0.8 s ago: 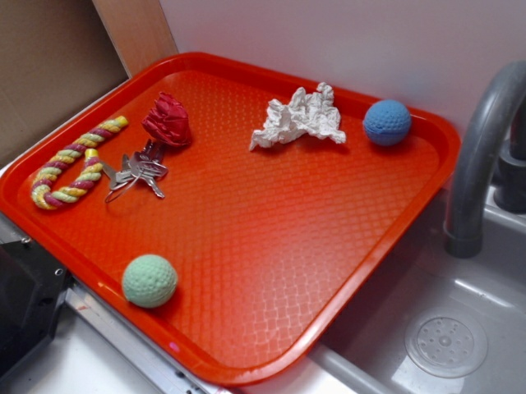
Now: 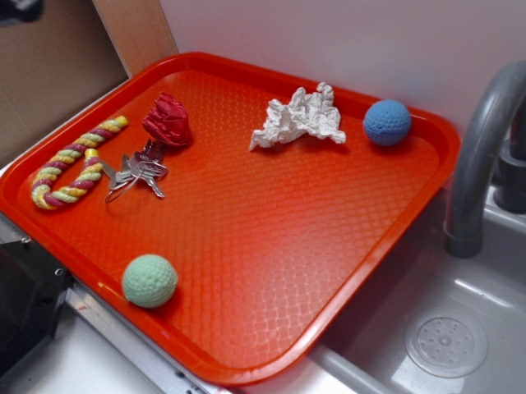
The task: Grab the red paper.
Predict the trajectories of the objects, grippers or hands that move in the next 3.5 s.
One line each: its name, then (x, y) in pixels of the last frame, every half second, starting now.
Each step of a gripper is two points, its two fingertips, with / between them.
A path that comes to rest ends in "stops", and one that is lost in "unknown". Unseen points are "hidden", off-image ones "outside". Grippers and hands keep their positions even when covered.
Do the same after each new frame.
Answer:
crumpled red paper: (168, 121) (167, 123) (167, 124) (167, 125) (168, 131) (169, 134) (154, 92) (137, 39)
robot's right gripper: outside/(29, 10) (55, 80)/(118, 50) (115, 92)/(170, 66) (137, 117)/(189, 100) (148, 140)/(200, 126) (155, 140)/(196, 129) (151, 119)/(186, 109) (138, 44)/(174, 29)

